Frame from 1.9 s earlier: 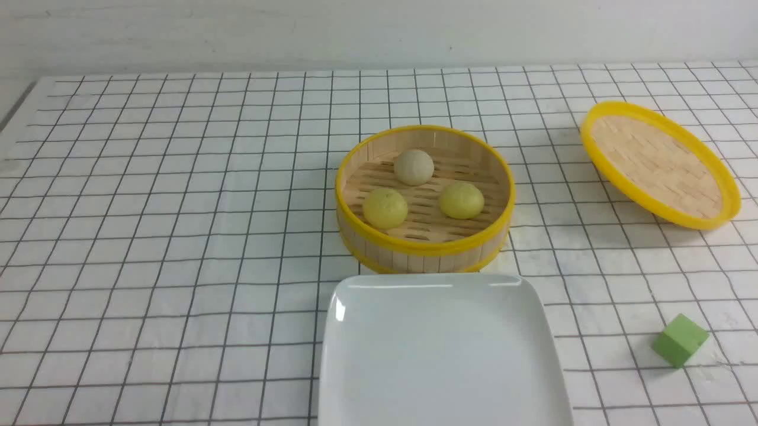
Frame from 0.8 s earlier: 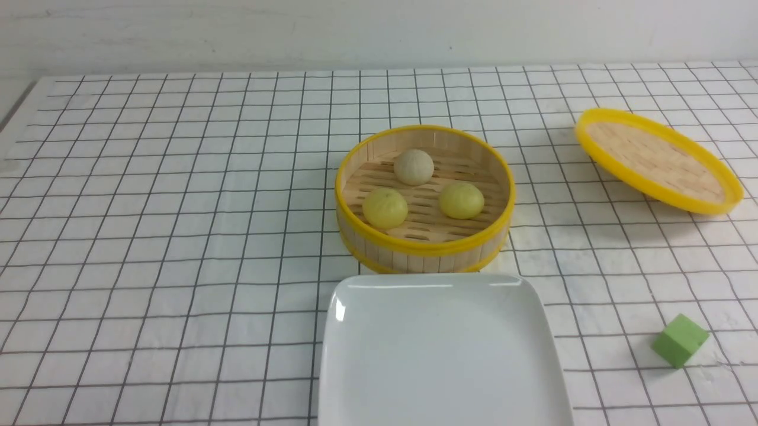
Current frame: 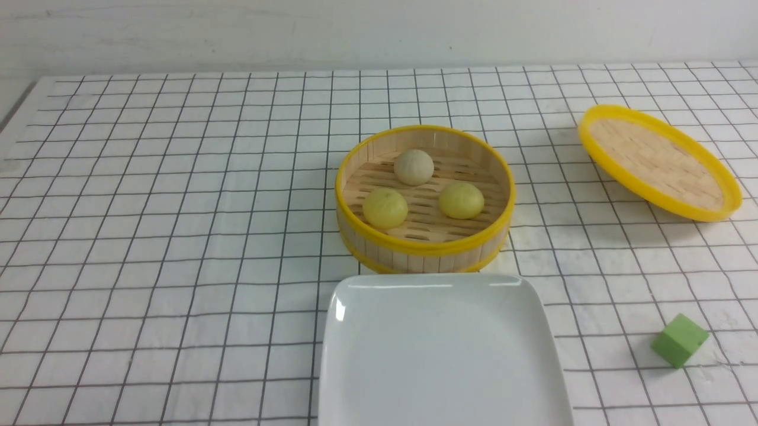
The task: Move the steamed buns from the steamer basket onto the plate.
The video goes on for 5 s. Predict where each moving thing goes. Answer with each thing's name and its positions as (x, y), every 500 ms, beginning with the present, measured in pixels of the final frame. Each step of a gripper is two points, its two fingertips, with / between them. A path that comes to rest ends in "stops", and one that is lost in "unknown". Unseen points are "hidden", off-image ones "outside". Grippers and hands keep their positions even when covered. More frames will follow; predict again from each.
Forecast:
yellow steamed bun: (461, 200) (461, 200) (461, 200) (461, 200) (461, 200) (461, 200) (461, 200) (461, 199) (461, 197) (461, 194) (467, 183)
robot's left gripper: outside outside/(39, 420) outside/(19, 344) outside (89, 349)/(130, 362) (106, 307)/(145, 323) (101, 301)/(141, 316) (101, 301)/(141, 317) (101, 302)/(141, 317) (101, 302)/(141, 317) (88, 284)/(129, 298)
robot's right gripper: outside outside outside outside (681, 210)/(693, 196) (520, 132)/(530, 120) (470, 172)/(482, 161) (455, 196)/(467, 185) (455, 200)/(472, 183) (462, 186)/(463, 186) (492, 38)/(493, 37)

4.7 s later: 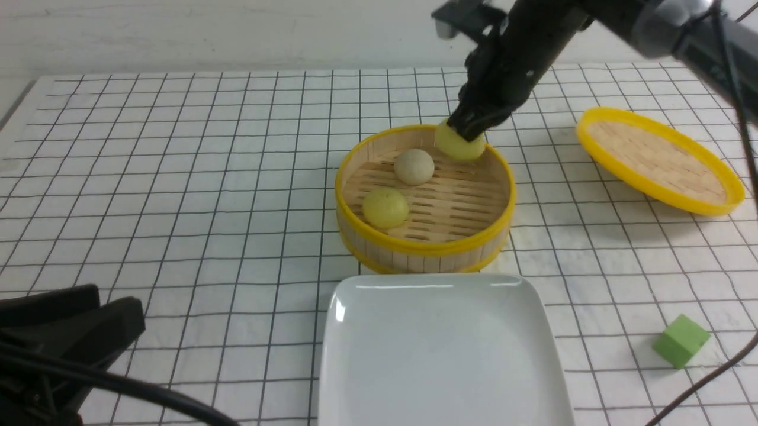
yellow steamed bun: (459, 140) (472, 211) (484, 283) (489, 315) (490, 321) stops
robot's left gripper: (97, 297)/(137, 312) (87, 283)/(128, 297) (85, 281)/(127, 295) (86, 282)/(127, 295) (90, 287)/(131, 301) (136, 263)/(171, 271) (215, 168)/(237, 177) (280, 153)/(304, 171) (299, 147)/(328, 167) (368, 139)/(393, 160) (362, 169)/(387, 188)
robot's right gripper: (466, 131)/(466, 130) (525, 48)/(526, 48) (507, 300)/(508, 300) (490, 312)/(491, 311) (498, 322)/(510, 307) (495, 266)/(523, 235) (530, 253)/(552, 228) (577, 200)/(599, 165) (678, 254)/(694, 205) (735, 317)/(745, 259) (745, 321)/(755, 261)

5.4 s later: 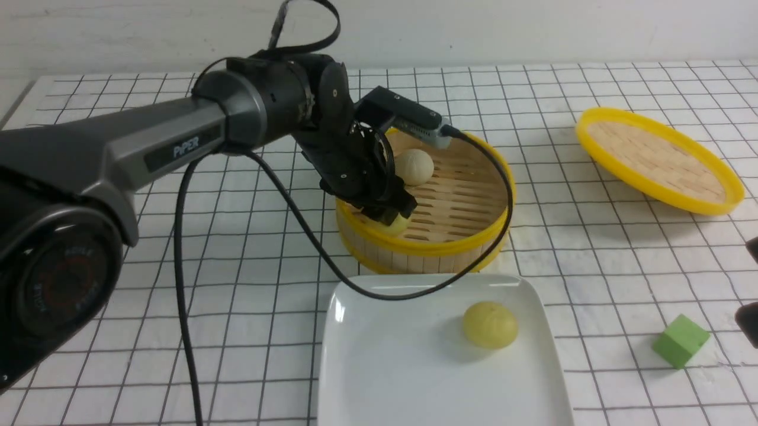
yellow steamed bun: (387, 212) (384, 208) (391, 162) (416, 267) (423, 311) (431, 323) (417, 319) stops
robot's left gripper: (366, 200)/(392, 216) (382, 199)/(383, 200) (389, 150)/(390, 151) (434, 237)/(435, 237) (422, 304)/(423, 305) (425, 312)/(431, 316) (420, 267)/(448, 285) (388, 75)/(420, 101) (374, 123)/(407, 141) (406, 101)/(440, 116) (392, 114)/(425, 123)
robot's right gripper: (745, 321)/(755, 261) (743, 317)/(752, 258) (739, 318)/(748, 258) (739, 319)/(748, 259) (743, 330)/(750, 269) (742, 332)/(749, 270) (740, 335)/(745, 273) stops

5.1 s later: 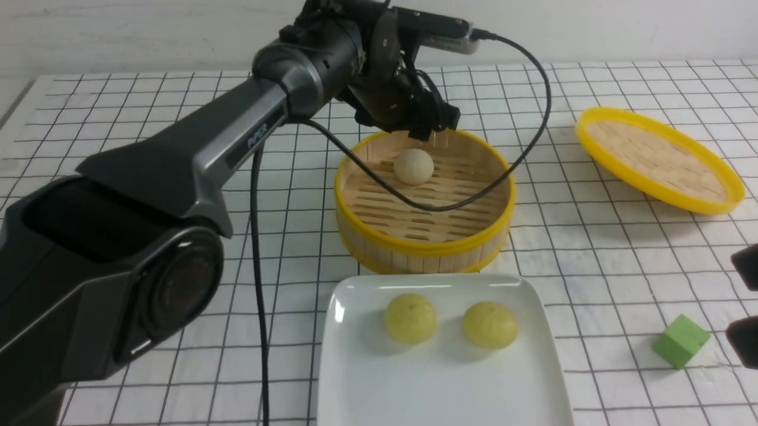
white steamed bun: (413, 167) (413, 167) (408, 157) (392, 91) (372, 31) (339, 164) (328, 329) (349, 338) (356, 341) (352, 364) (352, 368)
robot's left gripper: (396, 121)/(428, 130) (400, 144)/(431, 153) (414, 157)/(416, 158) (387, 65)/(390, 65) outside (322, 152)/(326, 153) (321, 302)/(324, 303) (345, 326)/(348, 327) (351, 326)/(354, 328) (343, 328)/(367, 339) (349, 286)/(379, 300)

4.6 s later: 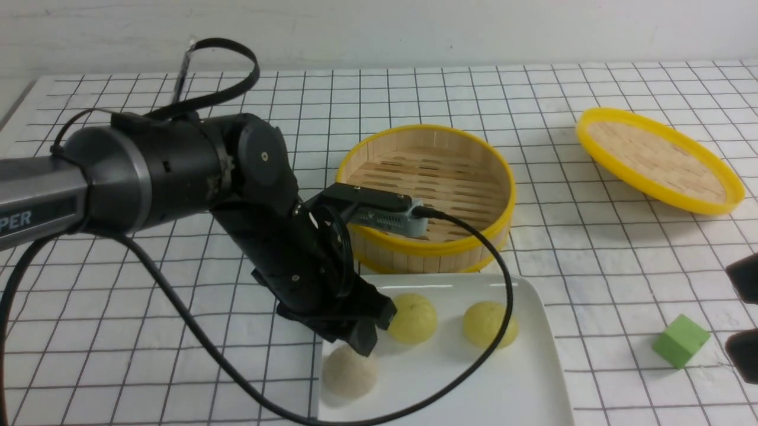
robot's left gripper: (338, 332)/(367, 345) (352, 231)/(383, 246) outside outside outside outside outside outside outside outside outside
robot's right gripper: (736, 349)/(736, 286) (732, 344)/(731, 280) (709, 97)/(741, 56) outside outside outside outside outside stops

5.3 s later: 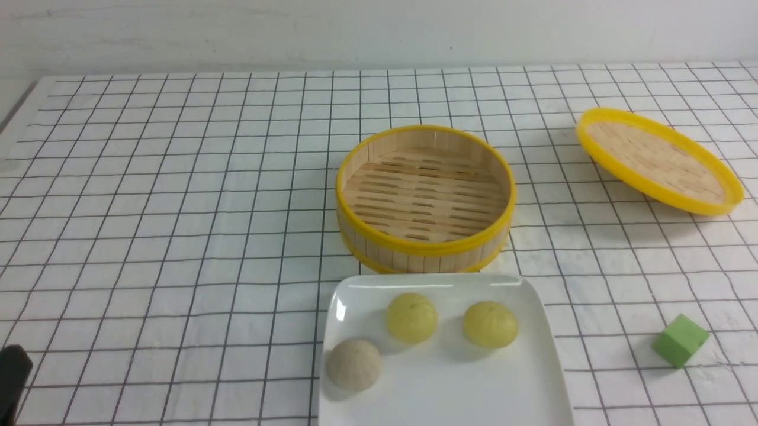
robot's left gripper: outside/(12, 347) outside/(12, 419) outside outside outside outside outside outside outside stops

